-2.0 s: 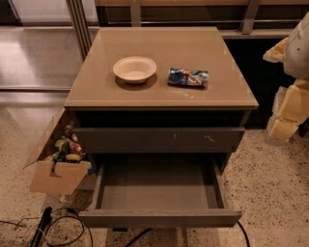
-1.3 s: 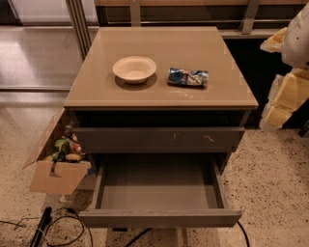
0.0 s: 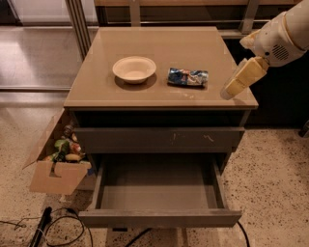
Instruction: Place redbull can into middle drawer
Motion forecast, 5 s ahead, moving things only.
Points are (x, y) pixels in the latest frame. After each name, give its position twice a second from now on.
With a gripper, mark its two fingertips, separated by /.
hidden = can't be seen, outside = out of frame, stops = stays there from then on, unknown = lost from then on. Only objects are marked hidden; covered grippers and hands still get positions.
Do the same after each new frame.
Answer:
crumpled Red Bull can: (188, 78) (188, 78) (188, 78) (188, 78) (188, 78) (188, 78) (188, 78) (189, 75) (190, 75) (190, 73) (194, 66)
robot gripper: (225, 96)/(240, 42) (212, 95)/(231, 41) (194, 89)/(212, 38) (183, 86)/(201, 39) (183, 88)/(198, 45) (183, 89)/(196, 50) (180, 92)/(193, 54) (180, 83)/(187, 63) (180, 82)/(185, 67) (180, 80)/(185, 65) (183, 72)/(188, 56)

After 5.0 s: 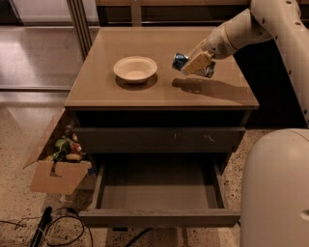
crumpled Red Bull can: (194, 66) (202, 59) (215, 65) (230, 77) (234, 99) (235, 109) (235, 135) (222, 151) (208, 168) (199, 179) (198, 179)
robot gripper: (183, 72)/(188, 56) (191, 67)/(196, 50) (202, 73)/(208, 54) (215, 85)/(221, 64) (219, 107)/(225, 85) (220, 117)/(225, 95) (219, 143)/(225, 120) (207, 160)/(213, 137) (195, 176)/(200, 155) (187, 186)/(192, 166) (186, 186)/(192, 165)

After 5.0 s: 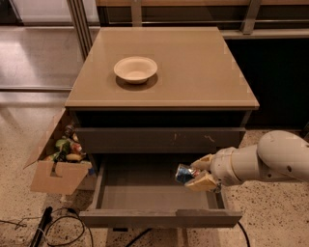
crumpled Red Bull can: (198, 179) (188, 170) (182, 168) (177, 176) (168, 195) (164, 197) (161, 196) (162, 195) (164, 191) (165, 188) (165, 188)
robot gripper: (186, 186)/(192, 165) (177, 177)/(182, 158) (171, 175)/(176, 157) (167, 183)/(172, 165) (159, 202)/(164, 185) (155, 204)/(160, 187) (152, 203)/(157, 187) (153, 201)/(158, 185) (155, 196)/(161, 181) (157, 192)/(162, 179) (157, 192)/(163, 179)

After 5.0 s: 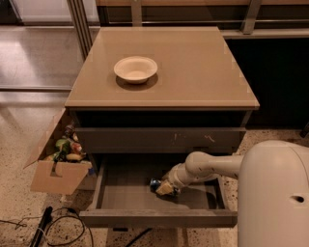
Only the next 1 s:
robot gripper: (157, 192)/(163, 179) (158, 192)/(165, 174) (157, 201)/(169, 171)

